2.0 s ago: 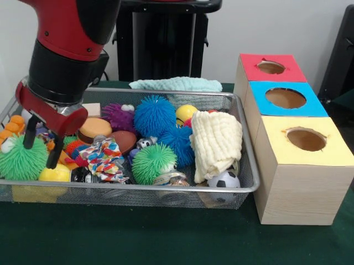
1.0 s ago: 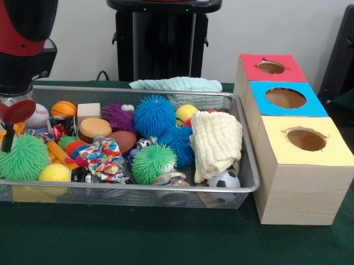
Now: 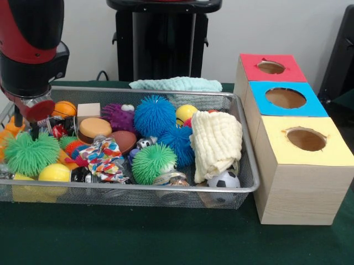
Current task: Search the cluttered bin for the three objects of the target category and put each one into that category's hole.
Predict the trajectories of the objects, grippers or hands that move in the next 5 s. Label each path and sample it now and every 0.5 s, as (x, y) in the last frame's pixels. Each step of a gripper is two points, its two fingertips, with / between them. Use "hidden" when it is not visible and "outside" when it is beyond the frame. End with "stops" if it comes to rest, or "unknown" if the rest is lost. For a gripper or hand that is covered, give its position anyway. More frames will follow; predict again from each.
green spiky ball with eyes: (32, 154) (35, 153) (36, 161) (43, 166) (58, 163) (81, 153) (137, 123) (148, 121) (156, 126) (160, 126) (157, 126)
multicoloured fabric scrunchie: (105, 160) (105, 160) (108, 159) (114, 159) (119, 159) (127, 158) (155, 149) (159, 139) (165, 138) (176, 143) (176, 142)
yellow tennis ball: (55, 180) (55, 180) (59, 181) (65, 182) (72, 183) (80, 183) stops
gripper: (29, 139)/(17, 126) (36, 142)/(24, 129) (39, 166)/(28, 155) (42, 171)/(39, 168) (54, 167)/(54, 167) (77, 147)/(76, 147) (129, 119)/(129, 119) (142, 116)/(142, 116) (151, 127)/(151, 127) (161, 132)/(156, 128) (158, 132)/(145, 122)

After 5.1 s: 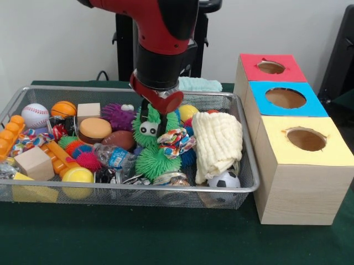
green spiky ball with eyes: (155, 125) (136, 134) stops
multicoloured fabric scrunchie: (176, 141) (170, 134) stops
yellow tennis ball: (78, 183) (78, 183) (78, 183) (78, 183) (78, 183) (78, 183) (78, 183) (78, 183) (85, 182) (85, 182) (81, 184)
gripper: (153, 133)/(140, 122) (115, 141)/(101, 129) (69, 149)/(56, 135) (34, 163)/(23, 149) (43, 168)/(32, 155) (44, 168)/(32, 155) (40, 172)/(26, 158) (58, 181)/(46, 168) (85, 180)/(74, 168) (86, 179)/(74, 167) (74, 186)/(64, 174)

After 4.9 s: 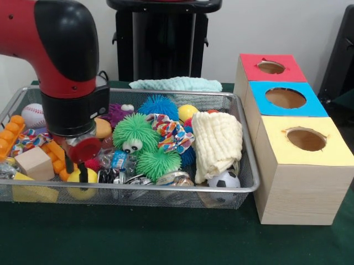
yellow tennis ball: (83, 184) (74, 184) (74, 184) (77, 183) (80, 183) stops
orange toy building brick: (9, 137) (9, 137) (9, 137) (9, 137) (9, 137) (9, 137) (9, 137) (9, 137) (9, 137) (11, 137) (29, 134)
gripper: (82, 183)/(71, 171) (63, 186)/(53, 174) (62, 186)/(53, 174) (70, 184)/(61, 172) (107, 151)/(91, 137) (104, 125)/(88, 109) (42, 163)/(25, 147) (3, 158)/outside outside outside (31, 142)/(21, 130)

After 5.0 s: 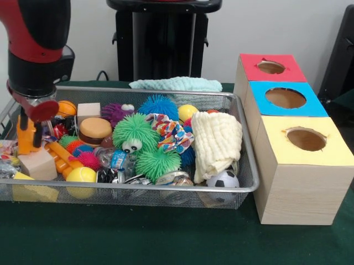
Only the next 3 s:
orange toy building brick: (29, 134) (18, 135) stops
gripper: (33, 142)/(22, 129) (64, 138)/(53, 126) (91, 134)/(81, 122) (100, 130)/(91, 119) (96, 128)/(86, 117) (81, 132)/(71, 120) (71, 133)/(61, 121)

